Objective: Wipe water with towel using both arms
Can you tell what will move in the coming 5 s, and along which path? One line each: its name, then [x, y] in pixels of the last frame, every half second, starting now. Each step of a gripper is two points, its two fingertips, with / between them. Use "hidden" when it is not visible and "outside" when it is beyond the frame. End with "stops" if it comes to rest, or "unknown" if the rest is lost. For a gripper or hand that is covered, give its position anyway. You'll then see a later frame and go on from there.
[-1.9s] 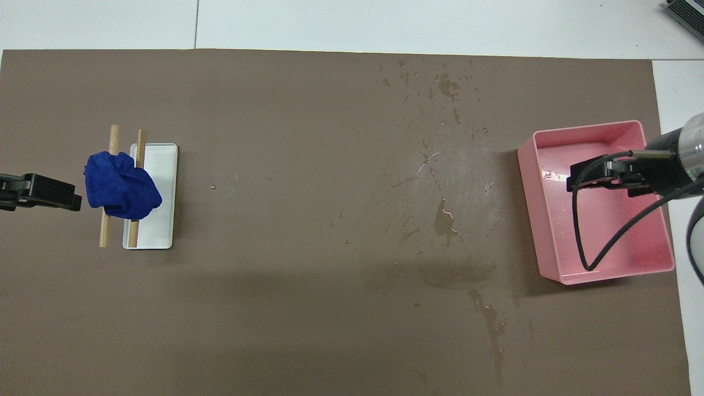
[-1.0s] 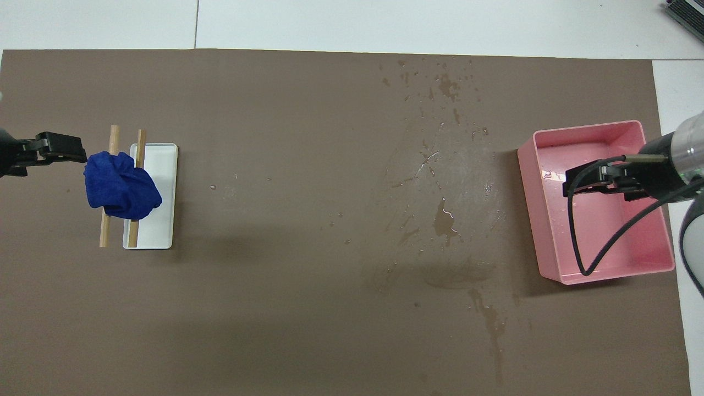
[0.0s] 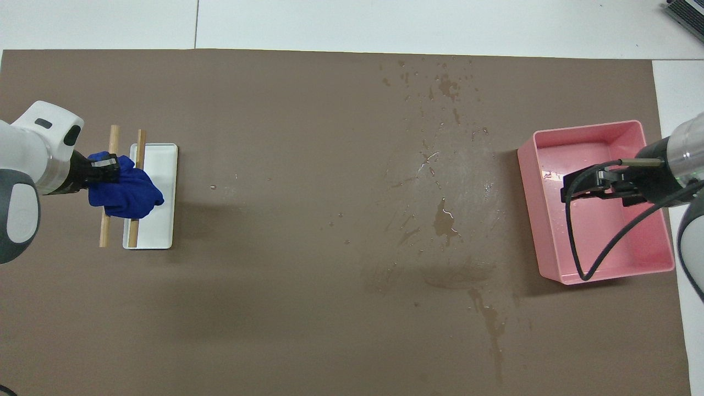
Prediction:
blue towel: [125, 188] [160, 176] [221, 172] [291, 181] [331, 206] [343, 221] [348, 219] [349, 221] [342, 229] [389, 243] [443, 250]
robot's left gripper: [115, 177]/[101, 182] [119, 165]/[111, 171] [219, 166]/[217, 176] [280, 170]/[280, 181] [316, 197]/[316, 209] [335, 218]/[334, 230] [346, 210]/[346, 223] [347, 211]/[346, 223] [325, 180]/[319, 237] [252, 142]/[223, 190] [161, 155]/[106, 168]
robot's right gripper: [622, 200]/[564, 196] [588, 211]/[534, 193] [495, 214]/[459, 171] [397, 227]/[376, 174] [366, 227]/[354, 170] [351, 228]/[342, 171] [349, 220]/[343, 180] [346, 212]/[343, 199] [344, 215]/[342, 205] [382, 234]/[377, 226] [439, 237]/[430, 233]

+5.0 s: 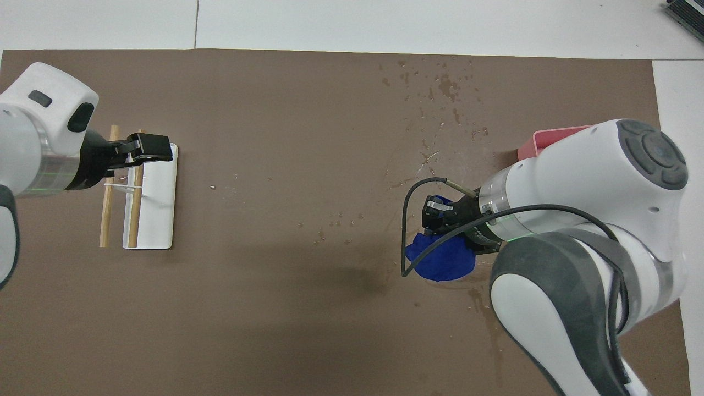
blue towel: [442, 251] [476, 222] [452, 215] [445, 200] [446, 202] [448, 207] [454, 225] [469, 270] [468, 249] [458, 207] [454, 172]
robot's left gripper: [163, 154]/[109, 168] [112, 193]/[48, 188] [100, 191]/[38, 187] [99, 191]/[37, 187] [100, 194]/[38, 190] [101, 194]/[39, 190] [103, 195]/[41, 191] [98, 195]/[36, 191] stops
robot's right gripper: [437, 238]/[428, 234] [474, 223]/[466, 225] [450, 211]/[442, 212] [441, 192]/[435, 194] [442, 194]/[435, 195] [444, 204]/[437, 205] [457, 237]/[450, 238] [477, 279]/[469, 280] [465, 243]/[458, 244] [460, 195]/[452, 196] [461, 164]/[452, 165]

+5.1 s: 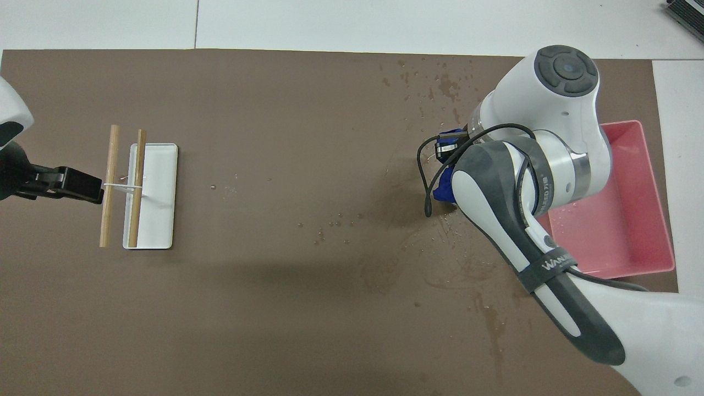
blue towel: [453, 168] [444, 186] [442, 197] [451, 221] [458, 247] [430, 271] [414, 265] [438, 237] [422, 230] [400, 234] [412, 225]
robot's right gripper: [459, 164]/[451, 164] [446, 183]/[439, 183] [446, 201]/[439, 201] [457, 228]/[450, 228] [463, 254]/[456, 254] [429, 281]/[424, 280] [406, 258]/[405, 258] [462, 211]/[461, 211] [415, 223]/[415, 223] [384, 225]/[383, 225] [422, 204]/[421, 204]

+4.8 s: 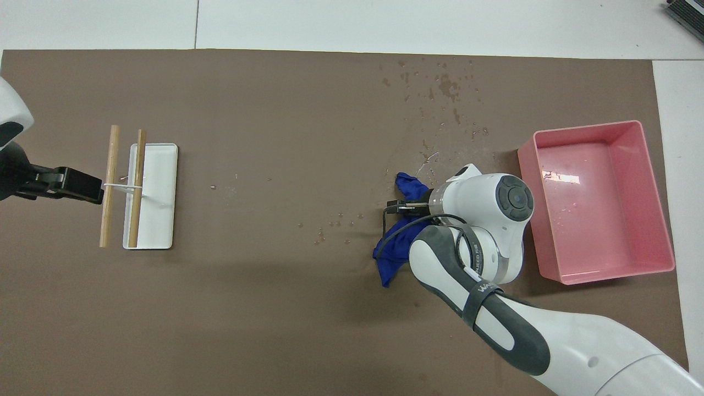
blue towel: [405, 229] [428, 218] [452, 204] [485, 183] [610, 200] [633, 194] [605, 196] [576, 200] stops
robot's right gripper: [406, 210]/[406, 210] [446, 192]/[445, 192] [464, 184]/[464, 184] [490, 179]/[490, 180] [622, 199]/[622, 199] [648, 187]/[648, 188] [644, 180]/[628, 192] [662, 167]/[620, 197] [646, 177]/[587, 202] [649, 215]/[584, 223] [638, 201]/[573, 206]

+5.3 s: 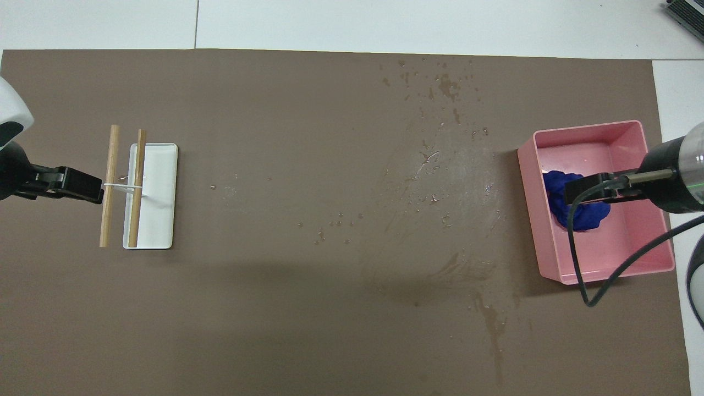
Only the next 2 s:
robot's right gripper: [631, 192]/[568, 197] [626, 192]/[564, 197] [630, 194]/[569, 198] [641, 195]/[580, 196] [647, 189]/[586, 190]

